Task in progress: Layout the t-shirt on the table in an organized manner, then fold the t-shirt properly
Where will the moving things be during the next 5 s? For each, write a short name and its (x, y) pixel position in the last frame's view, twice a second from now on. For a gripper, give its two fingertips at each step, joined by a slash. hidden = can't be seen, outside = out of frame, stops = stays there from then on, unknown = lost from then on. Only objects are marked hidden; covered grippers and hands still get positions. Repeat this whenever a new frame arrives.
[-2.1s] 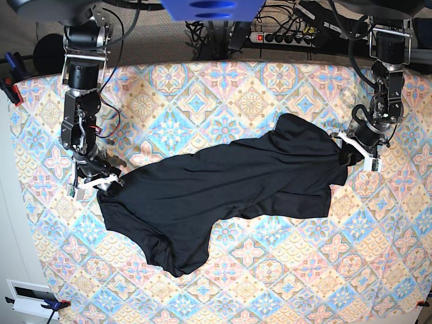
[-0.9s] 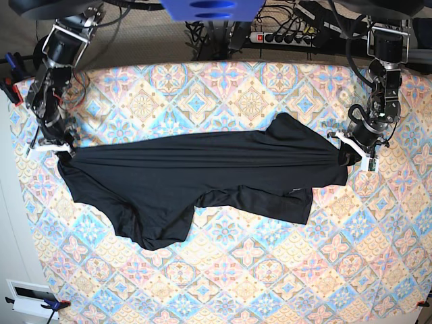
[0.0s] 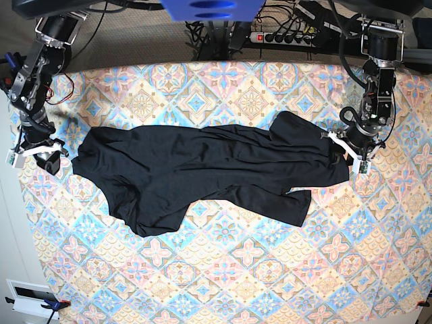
robot's left gripper: (342, 150)/(329, 148) (348, 146)/(335, 149) (370, 155)/(360, 160) (352, 211)/(342, 218) (325, 195)/(315, 204) (334, 189)/(323, 197) (307, 196)/(296, 203) (305, 196)/(295, 203) (310, 199)/(301, 207) (299, 201)/(289, 210) (284, 200)/(278, 205)
robot's right gripper: (59, 169)/(51, 164) (91, 226)/(82, 224) (118, 213)/(108, 213) (133, 211)/(122, 213) (136, 211)/(125, 213) (137, 207)/(126, 210) (137, 208)/(125, 210) (139, 191)/(128, 193) (145, 194)/(134, 197) stops

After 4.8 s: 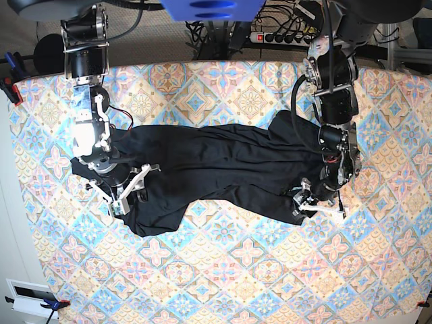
black long-sleeve t-shirt: (208, 169) (208, 169) (209, 171) (211, 173) (213, 176) (213, 176) (213, 176) (213, 176) (213, 177) (211, 179) (210, 180)
robot's left gripper: (289, 199)/(280, 208) (281, 200)/(280, 201) (314, 225)/(313, 226) (369, 223)/(368, 224) (368, 230)/(367, 230) (365, 214)/(355, 223) (375, 197)/(363, 206) (374, 195)/(364, 202) (373, 190)/(363, 197) (371, 178)/(361, 185) (354, 175)/(344, 180)
robot's right gripper: (145, 194)/(134, 197) (145, 194)/(134, 196) (147, 181)/(136, 183) (147, 182)/(136, 183) (148, 176)/(137, 178) (147, 177)/(136, 179) (148, 176)/(137, 178) (152, 185)/(146, 186) (145, 193)/(139, 193) (130, 213)/(124, 213) (128, 215)/(123, 215)

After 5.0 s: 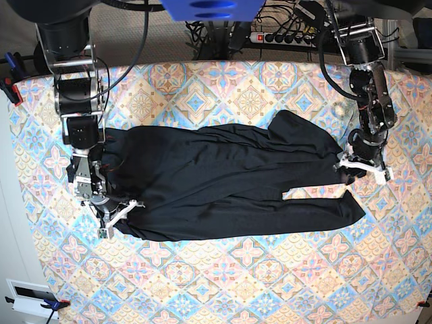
black long-sleeve t-shirt: (210, 180) (209, 180) (208, 180) (208, 180) (208, 180) (208, 180) (208, 180) (207, 180) (203, 181) stops
robot's left gripper: (354, 175)/(344, 180) (342, 177)/(330, 181) (341, 171)/(329, 175) (338, 171)/(326, 175) (338, 171)/(326, 175) (338, 170)/(326, 173) (338, 167)/(326, 171) (337, 165)/(326, 169) (337, 156)/(326, 160) (299, 176)/(286, 177) (265, 184)/(251, 182)
robot's right gripper: (128, 215)/(123, 215) (112, 223)/(107, 223) (94, 231)/(88, 230) (123, 198)/(117, 199) (133, 186)/(127, 187) (134, 197)/(128, 197) (130, 211)/(124, 211) (111, 204)/(106, 204) (90, 207)/(84, 209) (62, 244)/(56, 243) (75, 213)/(68, 212)

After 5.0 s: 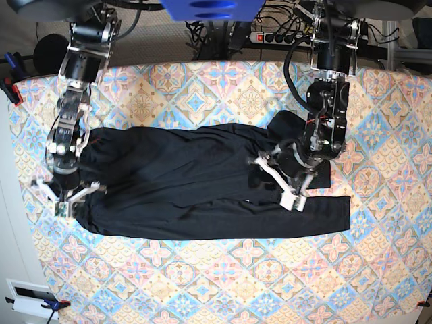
robot's left gripper: (265, 184)/(251, 182) (260, 138)/(248, 130) (291, 124)/(272, 109) (292, 119)/(275, 104) (295, 116)/(280, 102) (294, 122)/(282, 111) (290, 118)/(287, 114) (291, 117)/(289, 115) (296, 119)/(296, 118) stops
robot's right gripper: (75, 213)/(68, 212) (87, 181)/(81, 180) (87, 182)/(80, 181) (88, 181)/(82, 180) (88, 180)/(82, 180) (86, 178)/(80, 177) (56, 158)/(52, 154) (67, 140)/(64, 135) (78, 137)/(73, 130) (83, 133)/(81, 126) (85, 142)/(83, 135)

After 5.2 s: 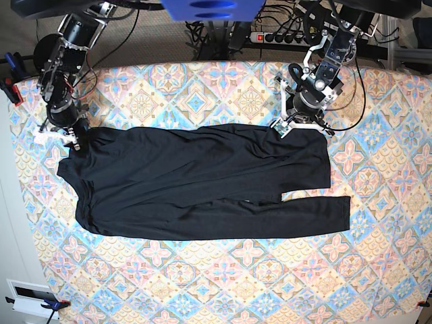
black long-sleeve t-shirt: (200, 182) (200, 182) (192, 194) (202, 223) (212, 252) (211, 269) (201, 277) (187, 245) (187, 218) (190, 202) (193, 228)
robot's left gripper: (296, 119)/(296, 118) (298, 128)/(298, 127) (309, 190)/(308, 190) (327, 279)/(326, 278) outside outside outside (338, 294)/(337, 293) (319, 196)/(318, 195) (313, 165)/(313, 165) (366, 237)/(365, 237)
robot's right gripper: (92, 148)/(89, 141) (97, 145)/(96, 144) (65, 187)/(65, 187) (60, 258)/(59, 258) (67, 309)/(67, 308) outside outside (34, 246)/(34, 246) (37, 179)/(37, 178) (42, 162)/(42, 162) (47, 229)/(47, 229)

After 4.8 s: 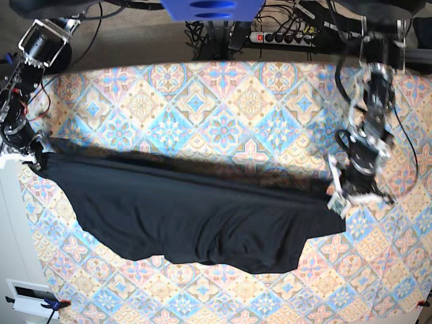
black long-sleeve t-shirt: (189, 211) (199, 253) (205, 279) (203, 287) (203, 286) (185, 281) (155, 254) (116, 193) (55, 145) (68, 191) (117, 218)
robot's left gripper: (347, 199)/(347, 199) (379, 300)/(378, 300) outside outside outside outside outside outside (345, 303)/(345, 303) (321, 226)/(321, 225) (298, 199)/(287, 188)
robot's right gripper: (44, 168)/(44, 167) (52, 274)/(52, 274) outside outside outside outside outside outside outside outside outside

